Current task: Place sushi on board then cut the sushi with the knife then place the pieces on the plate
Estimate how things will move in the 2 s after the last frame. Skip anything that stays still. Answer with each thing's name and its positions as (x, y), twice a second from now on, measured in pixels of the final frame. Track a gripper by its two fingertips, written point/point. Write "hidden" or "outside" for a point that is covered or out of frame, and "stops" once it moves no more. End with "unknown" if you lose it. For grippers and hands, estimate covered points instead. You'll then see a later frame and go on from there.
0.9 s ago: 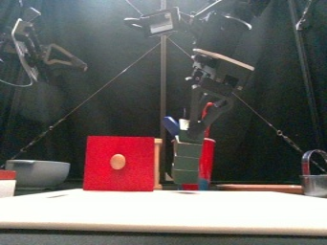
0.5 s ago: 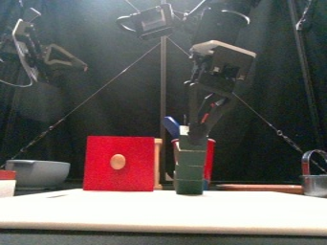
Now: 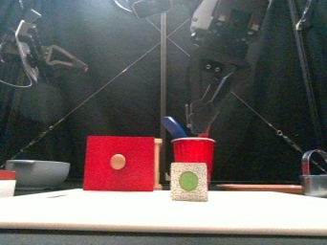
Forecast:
left gripper: (86, 71)/(87, 68) (86, 70)/(87, 66) (91, 78)/(92, 75) (93, 80)/(95, 77) (94, 79)/(95, 76)
right gripper: (200, 134)/(189, 127) (198, 126)/(192, 131) (212, 111)/(205, 110) (215, 105)/(210, 102) (214, 105)/(207, 103)

